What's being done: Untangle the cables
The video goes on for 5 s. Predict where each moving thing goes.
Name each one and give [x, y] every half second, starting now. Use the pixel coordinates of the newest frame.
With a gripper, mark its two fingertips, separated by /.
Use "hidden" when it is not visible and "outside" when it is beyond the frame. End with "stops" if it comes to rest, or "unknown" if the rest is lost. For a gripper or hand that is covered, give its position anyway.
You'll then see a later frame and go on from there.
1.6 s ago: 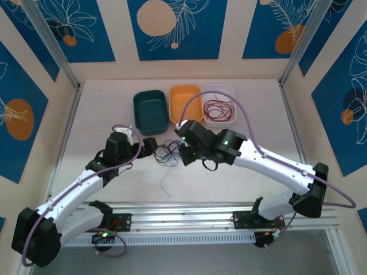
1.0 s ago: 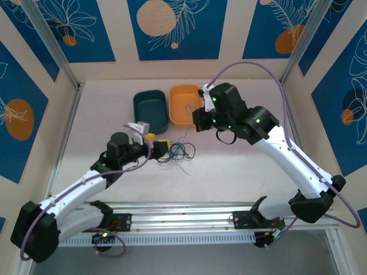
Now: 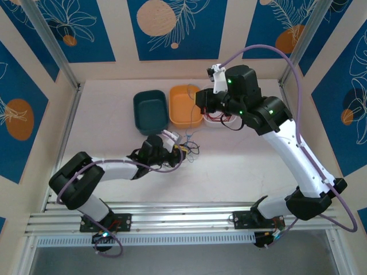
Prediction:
thin blue cable: [191, 116] [207, 95] [224, 73] [220, 65] [203, 71] [193, 82] [187, 95] [183, 103] [182, 107] stops
thin blue cable: [186, 151] [185, 151] [183, 151] [176, 149] [168, 149] [166, 151] [166, 151] [166, 151] [166, 152] [168, 153] [170, 154]
thin black cable: [181, 152] [182, 152] [182, 152] [180, 153] [175, 157] [173, 159] stops
thin black cable: [177, 155] [178, 155] [179, 155] [177, 156] [172, 158] [170, 160] [169, 160] [169, 162] stops
thin black cable: [184, 151] [185, 151] [185, 151] [184, 152] [179, 156] [176, 158] stops
robot's left gripper: [184, 150]/[187, 152] [179, 155]/[180, 155] [175, 155]/[176, 155] [171, 155]/[171, 155] [159, 150]/[159, 151] [157, 151]/[157, 151] [157, 151]/[158, 151] [158, 152]/[158, 152] [159, 153]/[159, 153] [160, 154]/[161, 154] [165, 152]/[166, 152]
robot's right gripper: [197, 96]/[197, 96] [213, 77]/[214, 76] [231, 53]/[232, 53] [229, 47]/[229, 47] [207, 50]/[207, 50] [193, 65]/[193, 65] [187, 88]/[187, 88] [183, 103]/[184, 103] [180, 106]/[188, 107] [187, 117]/[196, 118] [177, 139]/[188, 143]

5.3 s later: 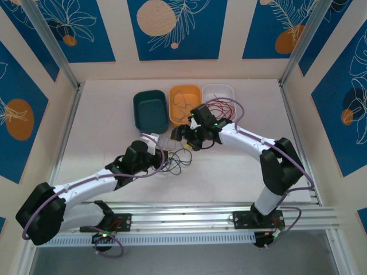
thin blue cable: [170, 154] [170, 154] [172, 149] [176, 139] [181, 128] [184, 117] [185, 103] [185, 89] [190, 79] [201, 70] [216, 63]
thin black cable: [174, 161] [174, 161] [176, 160] [180, 157] [183, 154] [186, 151] [188, 150] [189, 151] [190, 151] stops
thin black cable: [171, 163] [171, 163] [172, 162] [175, 160] [177, 158] [180, 156] [182, 157] [183, 159] stops
thin black cable: [177, 160] [177, 160] [178, 159] [182, 157] [185, 154] [187, 152] [188, 152] [190, 154] stops
robot's left gripper: [167, 151]/[167, 151] [167, 151]/[168, 151] [166, 152]/[167, 152] [159, 150]/[168, 152] [149, 151]/[165, 152] [157, 157]/[173, 159] [162, 157]/[176, 158] [162, 156]/[177, 156] [162, 156]/[177, 156] [162, 156]/[177, 156] [164, 153]/[178, 154]
robot's right gripper: [173, 139]/[185, 146] [166, 140]/[173, 146] [171, 143]/[173, 145] [180, 138]/[180, 138] [190, 117]/[190, 117] [189, 102]/[189, 102] [188, 83]/[188, 83] [189, 65]/[189, 65] [198, 47]/[198, 47] [216, 29]/[216, 29] [230, 8]/[230, 8]

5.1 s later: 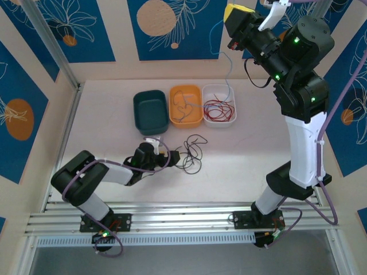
thin blue cable: [219, 62] [214, 63] [195, 66] [188, 77] [188, 91] [186, 103] [185, 108] stops
robot's left gripper: [164, 154]/[178, 154] [156, 151]/[172, 151] [136, 150]/[155, 151] [129, 152]/[149, 152] [129, 153]/[148, 153] [130, 152]/[149, 152] [131, 152]/[150, 152] [131, 152]/[151, 152] [132, 152]/[151, 152] [140, 149]/[159, 149] [161, 141]/[178, 139]
robot's right gripper: [230, 7]/[230, 7] [220, 14]/[220, 14] [199, 22]/[199, 22] [191, 35]/[191, 35] [189, 59]/[189, 59] [186, 89]/[186, 89] [189, 104]/[189, 104] [188, 109]/[190, 109] [185, 105]/[194, 106] [194, 111]/[210, 114] [213, 135]/[232, 142]

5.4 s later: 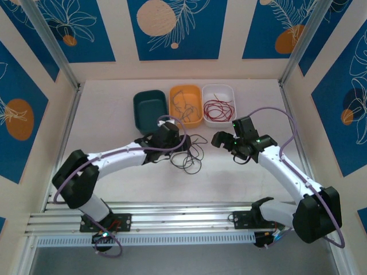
thin black cable: [193, 151] [192, 151] [192, 152] [191, 153] [186, 151] [183, 144] [174, 138] [163, 129] [155, 118] [148, 111] [149, 114]
robot's left gripper: [174, 143]/[188, 141] [181, 144]/[191, 143] [183, 147]/[186, 147] [185, 146]/[186, 146] [186, 138]/[186, 138] [182, 132]/[183, 132] [170, 125]/[170, 125] [152, 118]/[152, 118] [140, 96]/[140, 96] [139, 85]/[139, 85] [146, 89]/[147, 89]
robot's right gripper: [217, 142]/[235, 150] [213, 146]/[231, 153] [202, 151]/[215, 154] [194, 152]/[204, 154] [203, 151]/[208, 152] [207, 153]/[212, 154] [205, 154]/[216, 158] [206, 147]/[224, 154] [212, 141]/[231, 148] [214, 143]/[233, 150] [214, 143]/[233, 150]

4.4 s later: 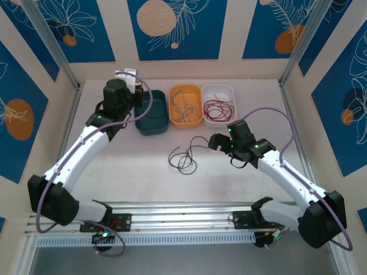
thin black cable: [148, 110] [149, 113] [150, 116] stops
robot's left gripper: [137, 85]/[137, 85] [146, 87]/[146, 87] [150, 95]/[150, 95] [148, 104]/[148, 104] [151, 109]/[155, 109] [146, 102]/[159, 103] [138, 110]/[159, 110] [151, 149]/[170, 150] [162, 157]/[177, 158] [165, 155]/[175, 156] [169, 154]/[169, 154]
robot's right gripper: [214, 143]/[233, 150] [214, 143]/[233, 150] [214, 144]/[233, 151] [214, 145]/[233, 152] [214, 146]/[233, 153] [213, 146]/[232, 153] [214, 147]/[233, 154] [209, 148]/[229, 154] [207, 149]/[227, 155] [206, 151]/[226, 157] [205, 152]/[225, 157]

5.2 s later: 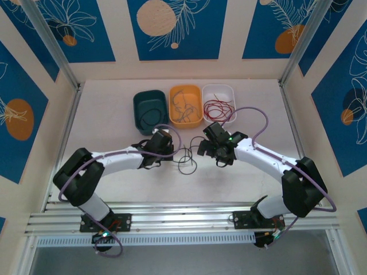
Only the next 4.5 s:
thin black cable: [180, 155] [178, 154] [175, 153] [171, 154] [165, 152] [156, 149] [145, 148] [139, 136] [138, 112] [144, 98]
thin black cable: [191, 155] [189, 155] [186, 157] [184, 157] [189, 157] [191, 158] [188, 162] [185, 160] [181, 157] [178, 154]
robot's left gripper: [169, 152]/[169, 152] [169, 148]/[169, 148] [165, 147]/[165, 147] [157, 142]/[157, 142] [137, 137]/[137, 137] [124, 133]/[124, 133] [117, 122]/[117, 122] [114, 101]/[115, 101] [116, 73]/[116, 73] [118, 55]/[118, 55]
robot's right gripper: [204, 152]/[224, 157] [191, 147]/[210, 151] [186, 153]/[205, 157] [191, 156]/[210, 160] [197, 154]/[215, 160] [210, 154]/[229, 161] [219, 151]/[237, 160] [222, 150]/[240, 160] [223, 146]/[242, 155] [211, 142]/[229, 150]

